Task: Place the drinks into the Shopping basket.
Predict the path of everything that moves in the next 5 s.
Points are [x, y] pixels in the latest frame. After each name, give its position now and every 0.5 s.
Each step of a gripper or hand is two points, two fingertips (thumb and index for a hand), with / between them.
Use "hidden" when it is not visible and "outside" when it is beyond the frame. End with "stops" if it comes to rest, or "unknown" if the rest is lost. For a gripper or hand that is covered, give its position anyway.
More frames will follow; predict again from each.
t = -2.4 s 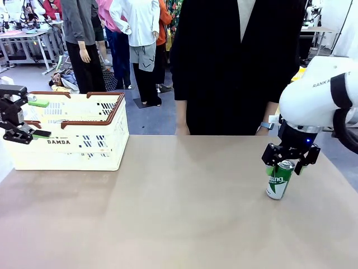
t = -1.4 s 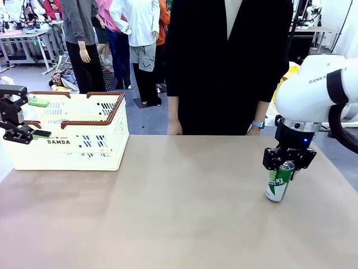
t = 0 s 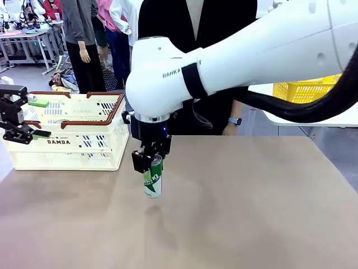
green and white soda can: [153, 177] [163, 182] stops
robot's left gripper: [48, 106]/[50, 134] [48, 106]/[50, 134] [48, 106]/[50, 134] [47, 106]/[50, 134] [47, 106]/[50, 134] [47, 106]/[50, 134] [47, 106]/[50, 134] [54, 109]/[52, 134] [144, 106]/[117, 111] [156, 122]/[128, 121] [166, 148]/[136, 147]
robot's right gripper: [159, 170]/[147, 179] [169, 176]/[158, 186] [170, 161]/[154, 174] [198, 133]/[177, 144] [345, 110]/[320, 99] outside outside outside stops

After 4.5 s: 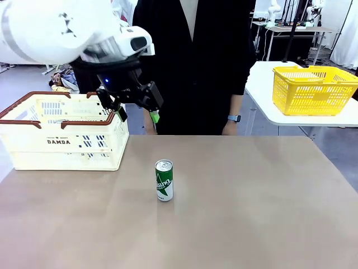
green and white soda can: [164, 180] [164, 180] [164, 180] [164, 180] [165, 181] [163, 176] [153, 148] [130, 110] [68, 47] [55, 59] [53, 73]
hand on the left: [158, 140]/[153, 148] outside outside outside outside outside outside outside [161, 139]/[156, 147] [166, 139]/[161, 147] [170, 139]/[164, 146]
hand on the right: [222, 136]/[225, 143] [222, 136]/[225, 143] [222, 136]/[225, 143] [221, 136]/[224, 143] [220, 136]/[224, 143] [220, 136]/[224, 143] [221, 136]/[224, 143] [222, 136]/[225, 144] [225, 137]/[228, 144] [230, 138]/[233, 145] [234, 138]/[237, 146]
robot's left gripper: [156, 122]/[128, 121] [166, 148]/[136, 147] [175, 165]/[145, 164] [179, 170]/[151, 171] [181, 178]/[153, 179] [177, 180]/[159, 181] [176, 178]/[160, 179] [148, 114]/[131, 116] [68, 46]/[50, 49] [52, 68]/[34, 71] [56, 64]/[38, 67]

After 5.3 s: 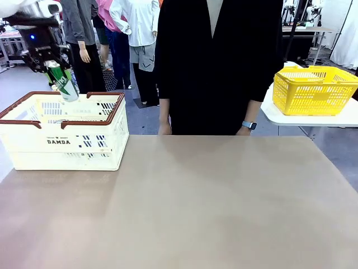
green and white soda can: [62, 81] [58, 94] [50, 103] [45, 113] [48, 121] [51, 127] [53, 132] stops
robot's left gripper: [68, 76]/[52, 79] [65, 90]/[52, 92] [49, 104]/[36, 106] [49, 112]/[36, 112] [53, 120]/[40, 121] [55, 122]/[42, 122] [57, 121]/[38, 120] [55, 107]/[32, 108] [56, 60]/[39, 75] [10, 60]/[15, 89] outside

